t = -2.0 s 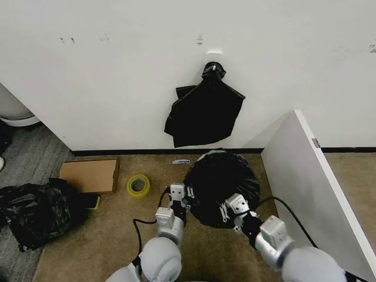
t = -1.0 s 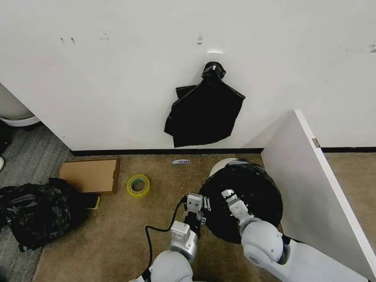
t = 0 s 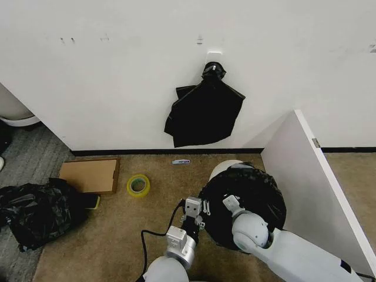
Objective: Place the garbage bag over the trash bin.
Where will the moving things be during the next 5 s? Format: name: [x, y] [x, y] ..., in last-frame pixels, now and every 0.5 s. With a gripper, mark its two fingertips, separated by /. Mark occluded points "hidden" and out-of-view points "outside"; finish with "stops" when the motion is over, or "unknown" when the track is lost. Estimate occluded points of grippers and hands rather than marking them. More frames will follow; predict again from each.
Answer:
black garbage bag: [243, 207] [234, 200] [226, 193] [223, 192] [225, 194] [227, 196] [226, 194] [228, 196] [230, 200] [230, 204] [230, 205]
round white trash bin: [240, 203] [233, 197] [225, 191] [223, 190] [224, 192] [226, 194] [225, 193] [227, 194] [229, 198] [229, 201] [229, 202]
robot's left gripper: [209, 190]/[209, 190] [200, 185]/[200, 185] [193, 180]/[193, 180] [192, 181]/[192, 181] [191, 183]/[191, 183] [197, 185]/[197, 185] [193, 183]/[193, 183] [195, 185]/[195, 185] [196, 187]/[196, 187] [197, 189]/[197, 189] [196, 191]/[196, 191]
robot's right gripper: [229, 191]/[229, 191] [229, 190]/[229, 190] [229, 190]/[229, 191] [213, 191]/[213, 191] [216, 178]/[216, 178] [212, 176]/[212, 176] [218, 179]/[218, 179] [217, 189]/[217, 189] [216, 186]/[216, 186] [221, 183]/[221, 183] [224, 182]/[224, 182]

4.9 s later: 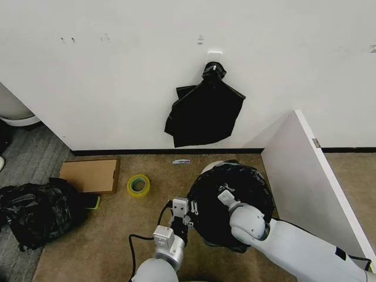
black garbage bag: [231, 206] [226, 202] [216, 196] [203, 189] [196, 188] [192, 188] [191, 187] [189, 187] [190, 187] stops
round white trash bin: [230, 203] [224, 199] [215, 194] [203, 188] [196, 188] [192, 188] [191, 187] [189, 187] [190, 187] stops
robot's left gripper: [196, 191]/[197, 191] [192, 189]/[193, 189] [193, 187]/[194, 187] [174, 186]/[174, 186] [165, 191]/[165, 191] [166, 192]/[166, 192] stops
robot's right gripper: [224, 182]/[224, 182] [221, 183]/[221, 183] [217, 185]/[217, 185] [213, 177]/[213, 177] [234, 161]/[234, 161] [255, 185]/[243, 184] [245, 219]/[227, 212] [232, 221]/[218, 212] [226, 215]/[214, 209] [222, 215]/[219, 214] [223, 216]/[223, 216]

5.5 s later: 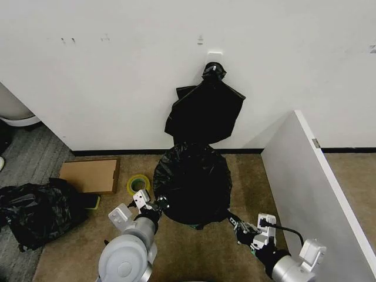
black garbage bag: [193, 184] [193, 186] [194, 187] [190, 192] [187, 195] [185, 191] stops
round white trash bin: [193, 185] [193, 186] [194, 187] [190, 192] [187, 195] [185, 192] stops
robot's left gripper: [168, 193]/[168, 193] [171, 197]/[171, 197] [169, 197]/[169, 197] [164, 200]/[164, 200] [163, 203]/[163, 203] [159, 203]/[162, 201] [153, 202]/[167, 194] [152, 203]/[171, 193] [151, 201]/[171, 191] [142, 189]/[166, 184] [116, 192]/[146, 191]
robot's right gripper: [226, 215]/[226, 215] [227, 215]/[227, 215] [233, 217]/[227, 217] [249, 221]/[229, 219] [252, 220]/[229, 217] [253, 221]/[230, 218] [252, 223]/[230, 219] [252, 224]/[229, 220] [252, 223]/[229, 220] [254, 217]/[231, 213] [279, 187]/[249, 186]

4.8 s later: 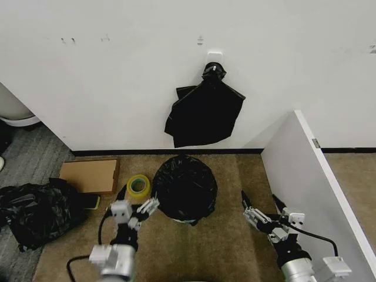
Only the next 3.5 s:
robot's left gripper: [128, 187]/[155, 185] [100, 192]/[135, 191] [94, 192]/[132, 191] stops
robot's right gripper: [271, 197]/[244, 194] [286, 184]/[254, 184] [287, 183]/[253, 185] [288, 181]/[254, 183] stops

